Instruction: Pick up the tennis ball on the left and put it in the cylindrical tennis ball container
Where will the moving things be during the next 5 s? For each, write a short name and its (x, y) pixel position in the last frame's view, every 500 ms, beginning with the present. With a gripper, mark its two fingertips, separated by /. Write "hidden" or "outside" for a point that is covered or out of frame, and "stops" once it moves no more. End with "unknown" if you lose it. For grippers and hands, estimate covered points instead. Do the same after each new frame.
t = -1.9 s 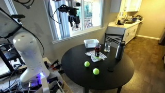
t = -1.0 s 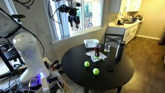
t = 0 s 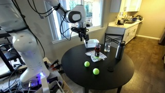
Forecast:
gripper: (86, 44)/(82, 41) (89, 51)/(84, 49) (88, 53)/(83, 52) (88, 53)/(83, 52) (89, 56)/(84, 54) (92, 60)/(87, 58) (90, 61)/(85, 59) (91, 64)/(86, 62) (90, 64)/(85, 63) (89, 65)/(85, 63) (90, 63)/(87, 62)

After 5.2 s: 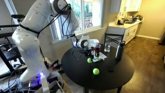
green tennis ball: (90, 60) (91, 53) (92, 48) (92, 46) (93, 43) (95, 42) (96, 43) (97, 44) stops
gripper: (92, 61)/(89, 60) (94, 54)/(91, 53) (94, 49)/(91, 47) (93, 46)/(91, 45) (94, 43)/(91, 42) (97, 42)/(94, 41) (99, 43)/(95, 42) (99, 44)/(96, 43) (100, 43)/(97, 42) (101, 41)/(97, 41) (100, 44)/(97, 44)

